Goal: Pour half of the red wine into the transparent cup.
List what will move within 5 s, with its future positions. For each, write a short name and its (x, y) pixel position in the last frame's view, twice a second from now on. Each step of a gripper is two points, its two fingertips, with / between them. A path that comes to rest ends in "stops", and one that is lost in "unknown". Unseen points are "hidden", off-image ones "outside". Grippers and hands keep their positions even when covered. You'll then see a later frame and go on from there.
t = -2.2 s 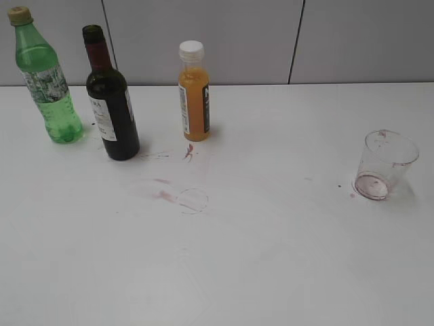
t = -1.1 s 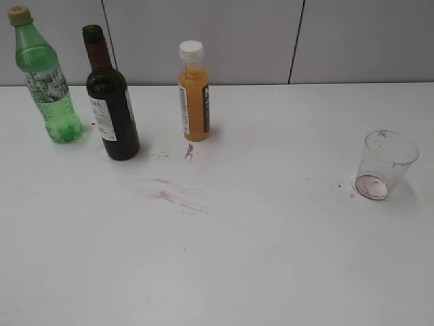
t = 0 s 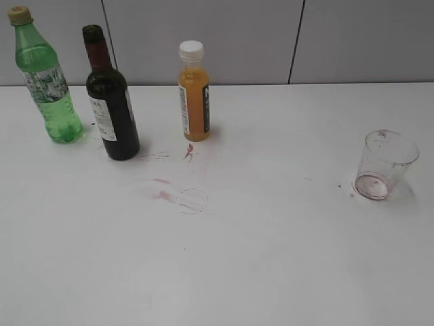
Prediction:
robot's right gripper: outside outside (402, 161)/outside (407, 169)/outside (384, 184)/(433, 181) (372, 184)/(419, 185) (364, 191)/(410, 194) (356, 186)/(400, 191) (352, 177)/(394, 181) (351, 174)/(390, 178) (353, 172)/(386, 175)

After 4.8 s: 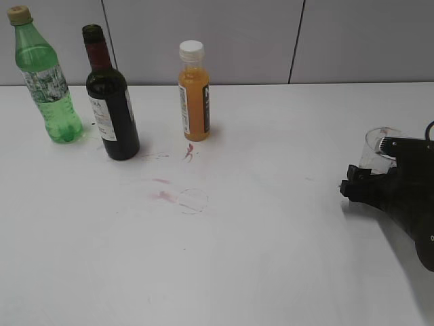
transparent cup: (384, 162) (384, 162) (350, 161) (283, 157) (229, 173) (195, 174) (193, 183) stops
robot's right gripper: (352, 172)/(386, 175) (354, 172)/(385, 175) (316, 167)/(343, 157) (251, 183)/(264, 158) (205, 203)/(207, 174) (177, 201)/(178, 173) (178, 217)/(178, 189) (177, 218)/(178, 184) (199, 213)/(201, 179) (241, 179)/(252, 149) (322, 96)/(356, 95)

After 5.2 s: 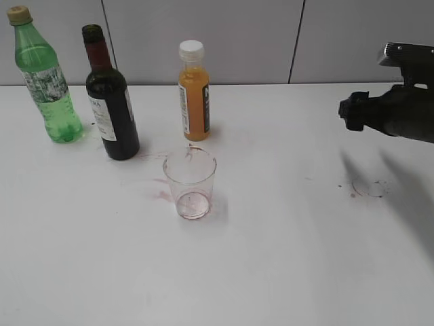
robot's right gripper: (344, 107)/(381, 110) (376, 142)/(418, 144) outside outside outside outside outside stops

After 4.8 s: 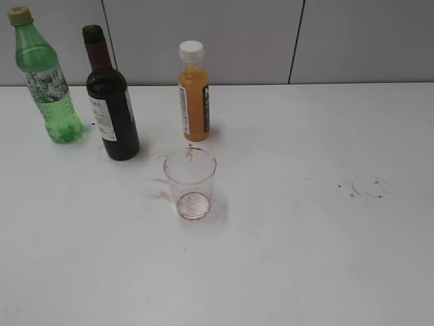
robot's left gripper: outside outside outside outside outside/(5, 62) (48, 83)/(86, 92) (75, 112)/(111, 123) (85, 110)/(120, 120) (102, 104)/(134, 114) (115, 104)/(145, 114) (119, 102)/(143, 111)

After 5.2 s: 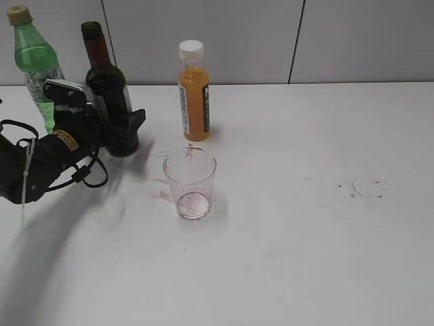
red wine bottle: (111, 96) (89, 94) (58, 89) (43, 115) (47, 128) (59, 126) (79, 126) (92, 138) (95, 143) (94, 145) (95, 141)
robot's left gripper: (119, 102)/(143, 111) (96, 105)/(123, 113) (59, 91)/(95, 106) (33, 124)/(73, 141) (22, 125)/(61, 148) (32, 91)/(70, 117) (59, 101)/(85, 132) (73, 111)/(91, 143) (75, 108)/(87, 142) (76, 108)/(84, 142) (76, 106)/(83, 139)

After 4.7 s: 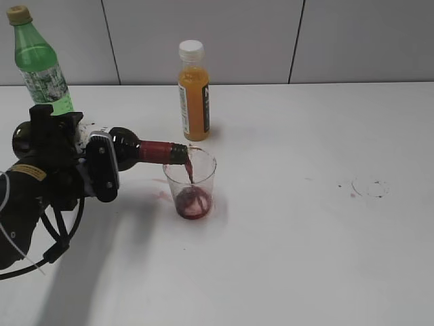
red wine bottle: (94, 146) (96, 138) (96, 138) (96, 137) (96, 137) (96, 137) (98, 132) (99, 125) (85, 102) (71, 63) (98, 70)
robot's left gripper: (76, 108)/(83, 142) (77, 100)/(84, 133) (78, 99)/(83, 133) (78, 98)/(83, 132) (77, 98)/(83, 131) (77, 98)/(83, 131) (76, 96)/(84, 130) (81, 94)/(102, 127) (77, 96)/(114, 113) (70, 63)/(104, 72) (117, 78)/(143, 88)

